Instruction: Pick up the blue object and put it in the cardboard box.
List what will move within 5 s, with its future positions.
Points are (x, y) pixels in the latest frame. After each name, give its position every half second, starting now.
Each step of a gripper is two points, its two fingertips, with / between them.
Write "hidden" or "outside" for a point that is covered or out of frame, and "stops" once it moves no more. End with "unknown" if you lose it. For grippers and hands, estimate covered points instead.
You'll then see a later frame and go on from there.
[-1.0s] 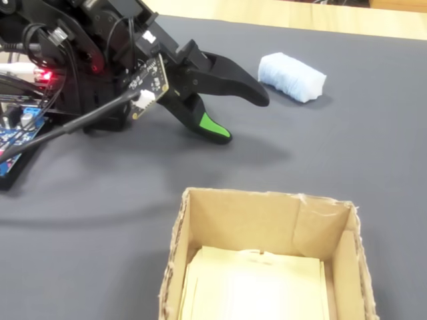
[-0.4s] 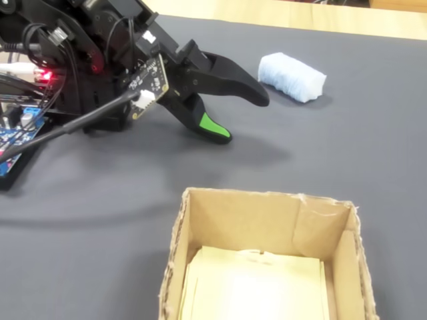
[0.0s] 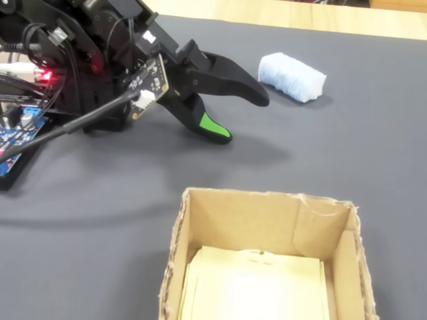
black robot gripper: (267, 103)/(230, 139) (267, 103)/(230, 139) (267, 103)/(230, 139) (268, 97)/(231, 137) (264, 87)/(231, 130) (269, 58)/(240, 102) (290, 44)/(258, 81) (303, 57)/(267, 87) (309, 65)/(273, 93) (316, 64)/(282, 92) (317, 67)/(285, 95)

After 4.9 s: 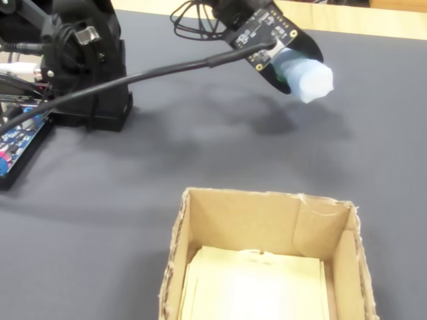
light blue roll: (301, 73) (280, 91) (258, 108) (275, 124) (266, 197) (272, 281) (284, 308) stops
black robot gripper: (322, 63)/(289, 92) (301, 83)/(268, 109) (280, 103)/(248, 126) (294, 125)/(262, 141) (282, 187)/(259, 185) (310, 171)/(284, 185) (354, 68)/(318, 115) (328, 53)/(290, 102) (278, 95)/(241, 132) (271, 102)/(234, 137) (267, 105)/(230, 139)

